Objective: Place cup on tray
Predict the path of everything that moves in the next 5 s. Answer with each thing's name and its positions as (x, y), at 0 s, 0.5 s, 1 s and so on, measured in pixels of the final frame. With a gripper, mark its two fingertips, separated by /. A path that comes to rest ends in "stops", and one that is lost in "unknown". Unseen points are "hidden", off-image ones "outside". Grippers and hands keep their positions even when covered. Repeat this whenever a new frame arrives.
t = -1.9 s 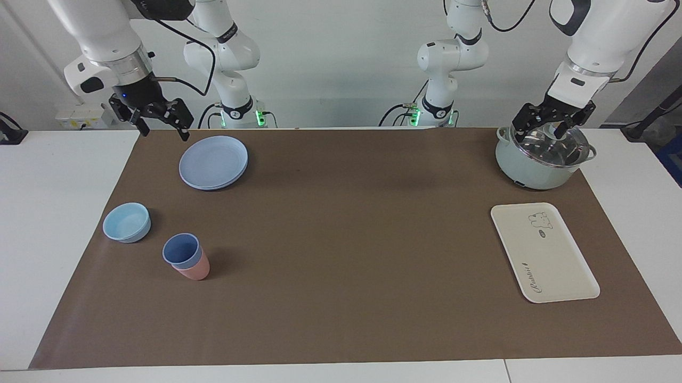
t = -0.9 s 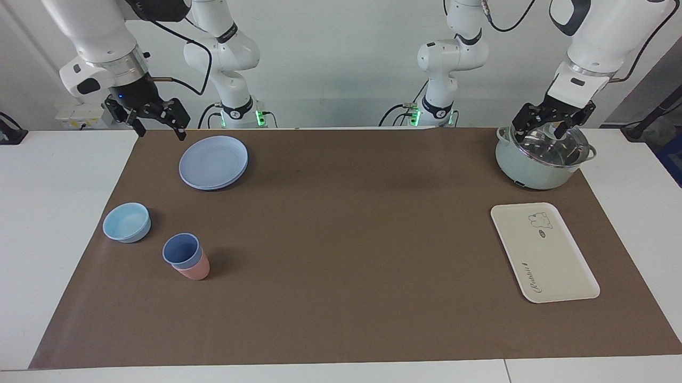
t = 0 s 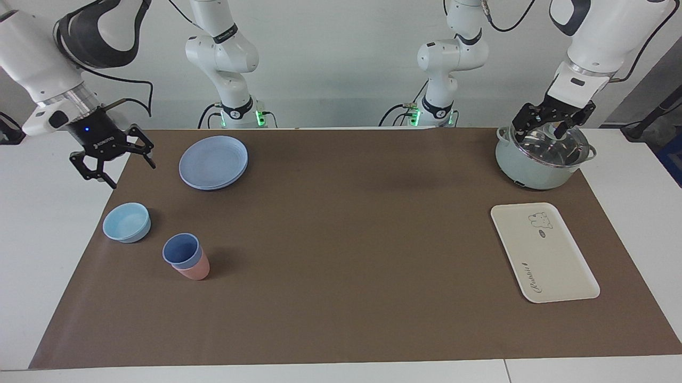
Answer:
blue cup: (184, 254) (184, 254) (184, 254) (184, 254) (184, 254) (184, 255) (180, 239) (185, 220) (237, 197) (295, 181) (320, 167)
pink cup: (190, 262) (190, 262) (190, 262) (190, 262) (190, 262) (190, 262) (184, 246) (189, 224) (234, 199) (284, 183) (304, 169)
robot's left gripper: (521, 139)/(557, 135) (521, 139)/(557, 135) (521, 139)/(557, 135) (521, 139)/(557, 135) (521, 139)/(557, 135) (521, 139)/(557, 135) (514, 139)/(551, 136) (496, 138)/(534, 137) (447, 141)/(472, 143) (374, 166)/(388, 167) (342, 183)/(352, 183)
robot's right gripper: (125, 206)/(159, 184) (143, 240)/(171, 215) (165, 263)/(190, 238) (172, 270)/(199, 245) (175, 273)/(202, 249) (181, 274)/(205, 253) (178, 264)/(203, 241) (179, 236)/(207, 214) (238, 213)/(265, 194) (289, 193)/(312, 175) (303, 185)/(324, 168)

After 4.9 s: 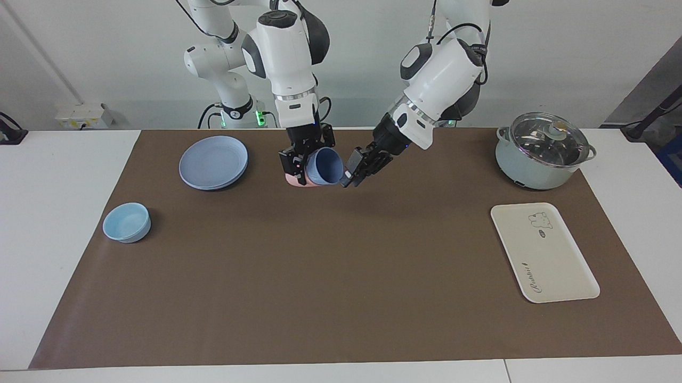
blue cup: (321, 167) (319, 169) (324, 167) (441, 198) (543, 212) (571, 226) (580, 240) (568, 254) stops
pink cup: (305, 169) (303, 170) (303, 168) (273, 184) (204, 221) (187, 244) (183, 260) (188, 264) stops
robot's left gripper: (344, 184)/(353, 184) (335, 174)/(337, 174) (359, 170)/(360, 170) (471, 201)/(473, 201) (573, 212)/(575, 211) (598, 225)/(600, 224) (601, 241)/(604, 240) (586, 253)/(588, 253) (580, 255)/(594, 251) (578, 230)/(598, 229) (541, 194)/(570, 193)
robot's right gripper: (303, 184)/(325, 168) (301, 185)/(323, 169) (301, 183)/(323, 167) (263, 199)/(291, 183) (185, 237)/(215, 215) (166, 269)/(193, 247) (178, 276)/(200, 252) (177, 277)/(202, 250) (165, 265)/(192, 236) (127, 221)/(162, 199) (157, 208)/(196, 199)

